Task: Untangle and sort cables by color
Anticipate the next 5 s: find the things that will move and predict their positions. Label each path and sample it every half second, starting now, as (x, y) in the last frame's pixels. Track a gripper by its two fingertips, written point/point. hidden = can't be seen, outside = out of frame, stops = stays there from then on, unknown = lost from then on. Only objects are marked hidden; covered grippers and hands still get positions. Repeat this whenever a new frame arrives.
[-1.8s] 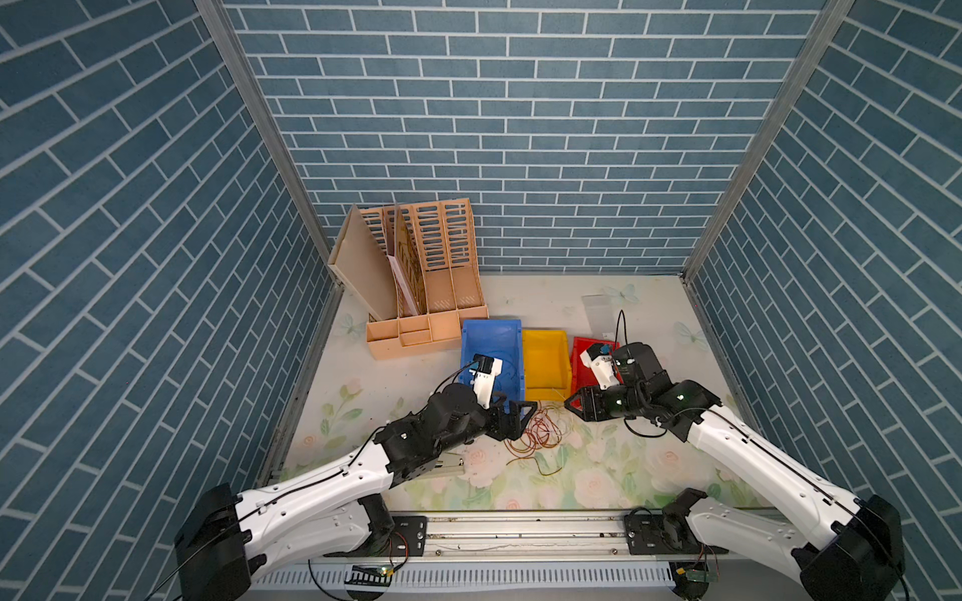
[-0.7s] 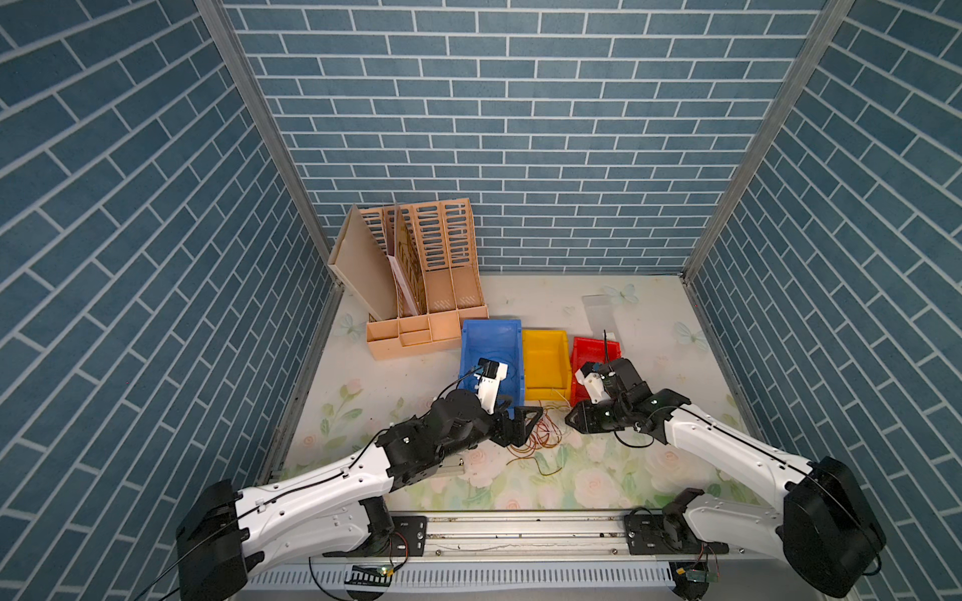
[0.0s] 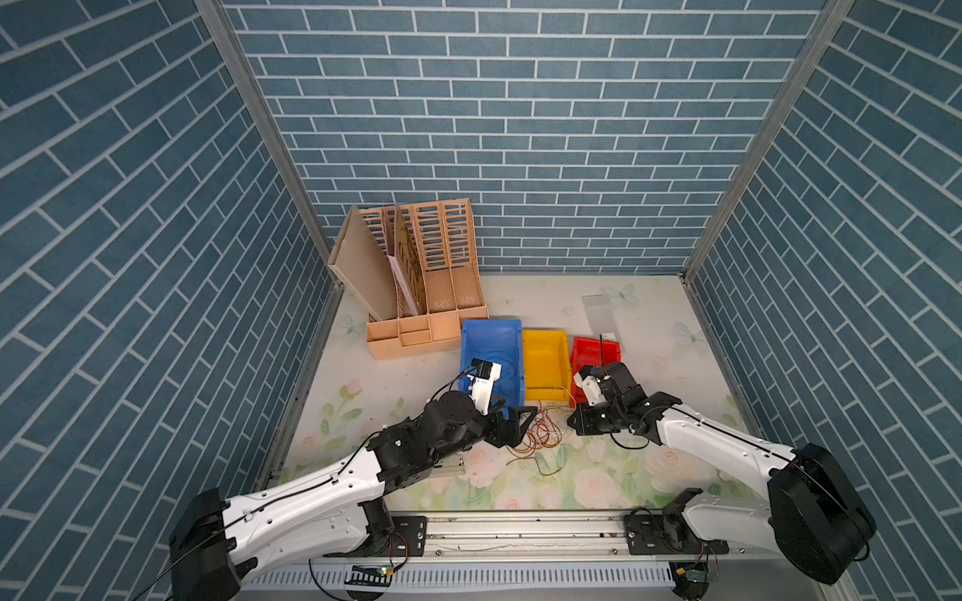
thin white cable: (547, 418) (563, 393) (575, 367) (578, 341) (578, 266) (570, 290) (551, 308) (553, 316) (551, 340) (548, 355) (546, 364)
robot's left gripper: (506, 399)/(536, 411) (514, 390)/(545, 406) (544, 378)/(574, 400) (552, 378)/(582, 402) (534, 381)/(565, 404) (513, 383)/(544, 404) (478, 387)/(511, 405) (462, 392)/(496, 407) (470, 394)/(504, 409) stops
robot's right gripper: (568, 423)/(569, 423) (575, 388)/(575, 388) (582, 354)/(582, 354) (577, 333)/(577, 333) (590, 245)/(591, 245) (576, 249)/(576, 249) (562, 288)/(563, 288) (568, 290)/(568, 290) (555, 340)/(556, 340) (550, 355)/(550, 355) (545, 374)/(545, 374)

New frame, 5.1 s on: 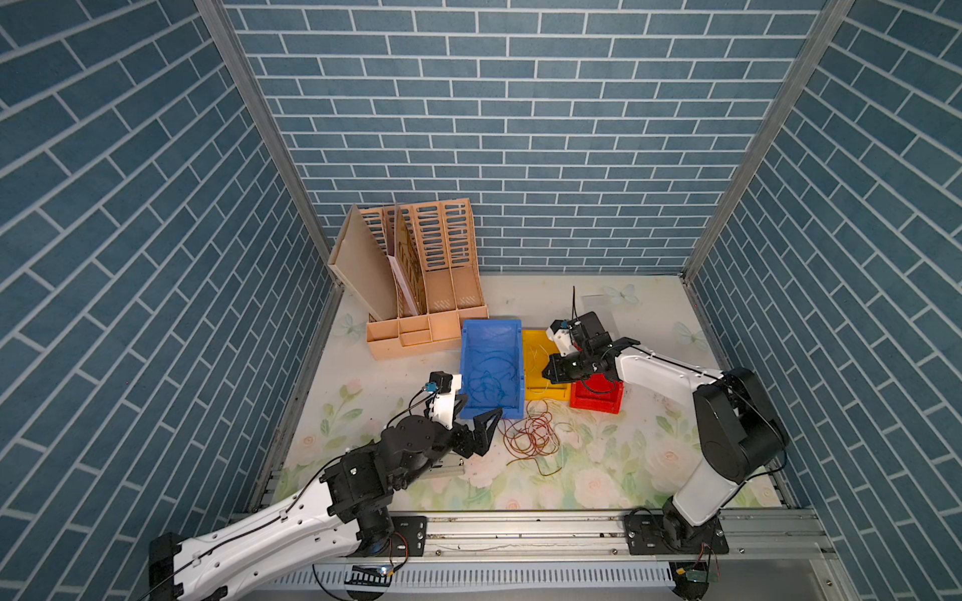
thin white cable: (544, 421) (544, 421) (544, 421) (544, 421) (544, 421) (547, 410) (553, 383) (559, 354) (563, 336) (565, 332) (566, 326)
robot's left gripper: (469, 397)/(502, 411) (465, 397)/(498, 411) (477, 399)/(512, 413) (508, 399)/(541, 416) (511, 399)/(544, 418) (508, 397)/(541, 415) (507, 387)/(540, 405) (522, 365)/(558, 386) (538, 368)/(571, 390) (545, 370)/(564, 383) (554, 381)/(556, 381)
robot's right gripper: (543, 374)/(543, 374) (538, 371)/(549, 370) (551, 360)/(571, 356) (568, 419)/(587, 414) (562, 418)/(578, 414) (567, 416)/(567, 416) (572, 368)/(573, 368) (579, 333)/(579, 332) (583, 321)/(583, 321) stops

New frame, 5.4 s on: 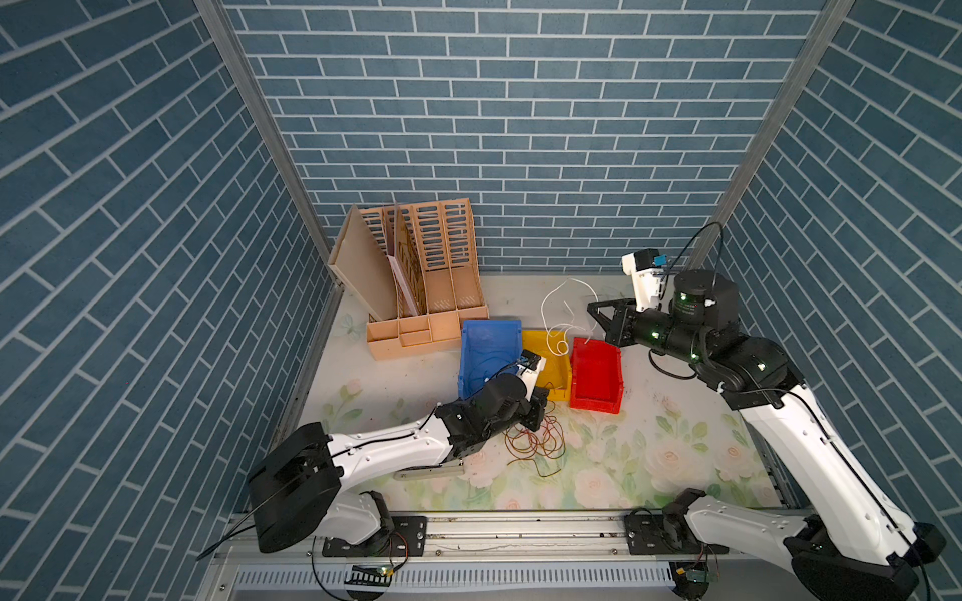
thin white cable: (567, 317) (558, 346) (550, 360) (546, 367) stops
thin red cable: (535, 436) (535, 432) (535, 431) (535, 431) (535, 431) (534, 430) (534, 425) (539, 411) (545, 386) (545, 353) (546, 343)
robot's left gripper: (547, 391)/(548, 392) (537, 392)/(538, 393) (528, 396)/(530, 396) (527, 396)/(528, 397) (527, 397)/(528, 397) (533, 392)/(535, 393) (550, 371)/(551, 372) (557, 357)/(558, 358) (563, 320)/(565, 321) (553, 273)/(555, 274) (554, 278)/(555, 279)
robot's right gripper: (589, 307)/(590, 307) (576, 337)/(577, 337) (558, 347)/(559, 347) (549, 360)/(554, 359) (544, 359)/(562, 357) (565, 353)/(592, 341) (551, 399)/(565, 376) (535, 403)/(544, 381) (537, 406)/(544, 395) (544, 417)/(551, 407) (553, 402)/(569, 377)

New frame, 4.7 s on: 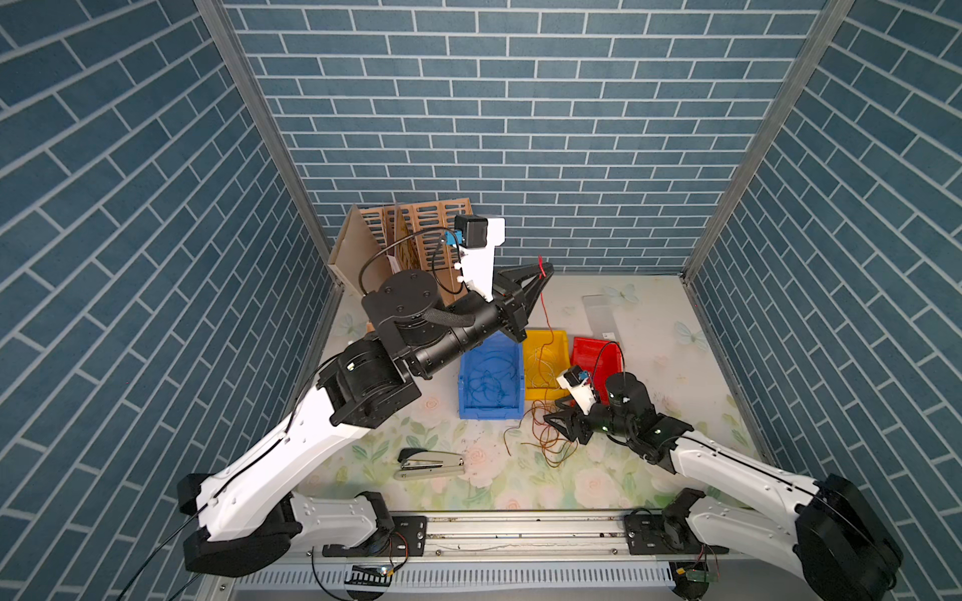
thin red cable: (544, 340) (547, 345) (544, 344) (534, 348) (530, 348) (550, 332) (570, 327) (578, 329) (577, 332) (571, 333) (566, 331)
robot's left gripper: (550, 267)/(552, 268) (553, 278)/(555, 279) (553, 277)/(555, 278) (527, 277)/(529, 277) (496, 320)/(500, 322) (494, 349)/(528, 368) (515, 348)/(551, 374) (518, 340)/(554, 367) (506, 305)/(538, 336) (533, 327)/(553, 357) (543, 327)/(553, 345)
robot's right gripper: (544, 418)/(555, 404) (549, 396)/(565, 368) (531, 390)/(545, 368) (526, 361)/(528, 359) (544, 328)/(544, 328) (560, 291)/(561, 291) (571, 282)/(571, 281) (573, 277)/(574, 277) (563, 286)/(563, 286) (560, 288)/(560, 288) (555, 291)/(556, 291)

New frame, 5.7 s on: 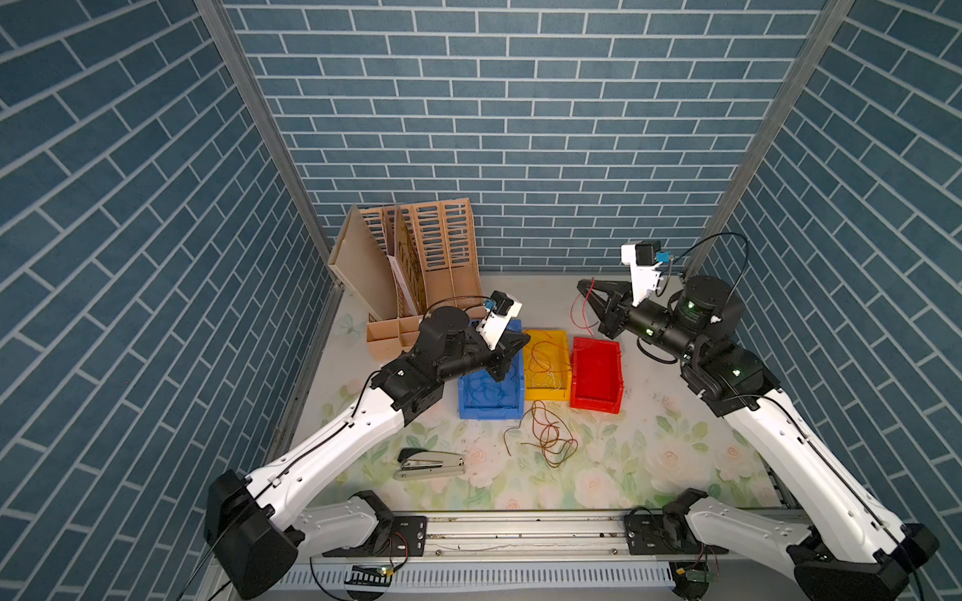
thin red cable: (559, 329) (555, 339) (551, 349) (551, 356) (552, 360) (552, 364) (552, 366) (554, 369) stops
robot's left gripper: (528, 337)/(529, 338) (498, 352)/(500, 353) (495, 349)/(497, 350) (493, 351)/(495, 352) (493, 353)/(495, 354) (495, 356)/(497, 357) (501, 355)/(502, 356) (515, 354)/(516, 355) (526, 356)/(527, 356) stops
robot's right gripper: (579, 284)/(580, 284) (607, 276)/(608, 276) (605, 307)/(606, 307) (612, 321)/(613, 321) (608, 333)/(609, 333) (601, 352)/(615, 352) (603, 346)/(621, 346) (578, 348)/(586, 339) (552, 373)/(556, 362) (539, 378)/(542, 372) (540, 372)/(540, 372)

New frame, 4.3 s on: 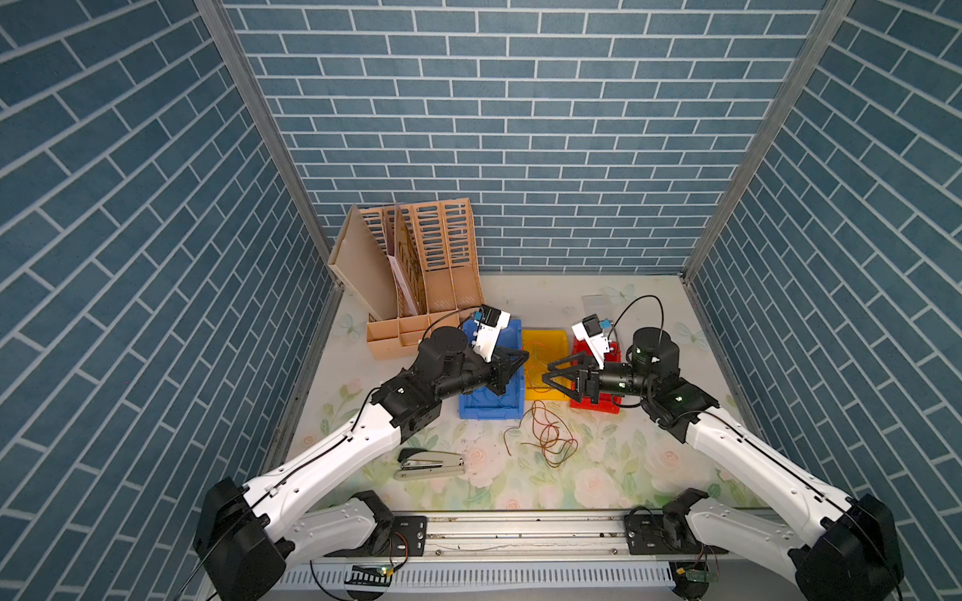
thin red cable: (558, 371) (558, 371) (561, 367) (571, 361) (589, 355) (599, 358) (597, 367) stops
robot's left gripper: (527, 355)/(529, 356) (528, 356)/(530, 357) (525, 352)/(540, 361) (503, 339)/(534, 357) (471, 338)/(507, 346) (463, 351)/(501, 353) (476, 353)/(511, 360) (484, 360)/(518, 370) (486, 361)/(519, 372) (501, 373)/(533, 386) (509, 381)/(541, 396)
robot's right gripper: (543, 378)/(547, 367) (539, 374)/(540, 374) (541, 367)/(542, 367) (553, 357)/(553, 357) (591, 345)/(592, 345) (604, 355)/(605, 355) (598, 369)/(598, 369) (592, 375)/(598, 375) (587, 367)/(601, 367) (576, 373)/(587, 372) (568, 430)/(579, 428)

